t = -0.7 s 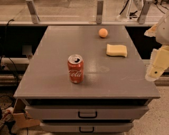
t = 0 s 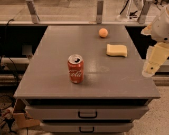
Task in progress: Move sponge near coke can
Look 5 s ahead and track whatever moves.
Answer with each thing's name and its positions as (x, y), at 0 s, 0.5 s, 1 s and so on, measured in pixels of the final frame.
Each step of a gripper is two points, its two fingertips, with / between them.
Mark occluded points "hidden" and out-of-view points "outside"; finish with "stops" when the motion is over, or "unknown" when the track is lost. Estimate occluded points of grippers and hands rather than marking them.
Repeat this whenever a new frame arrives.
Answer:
yellow sponge: (117, 50) (117, 50) (117, 50) (117, 50) (117, 50) (117, 51) (117, 49) (116, 46) (114, 41) (112, 40) (108, 45)
robot gripper: (146, 75)/(142, 32) (137, 69)/(134, 32) (127, 62)/(126, 32) (122, 59)/(121, 33) (122, 59)/(121, 40) (122, 58)/(120, 47) (122, 55)/(121, 48) (121, 51)/(120, 45) (121, 47)/(119, 41) (119, 45)/(117, 39) (116, 50)/(114, 44)

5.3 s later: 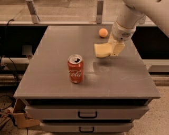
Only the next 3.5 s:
yellow sponge: (105, 50) (100, 57) (97, 63) (95, 64) (94, 66) (95, 68) (95, 69) (95, 70)
robot gripper: (114, 55)/(111, 49) (108, 63)/(106, 56) (105, 69)/(103, 62) (103, 70)/(101, 63) (103, 72)/(101, 64) (105, 74)/(101, 62) (109, 76)/(102, 56) (112, 79)/(103, 50)

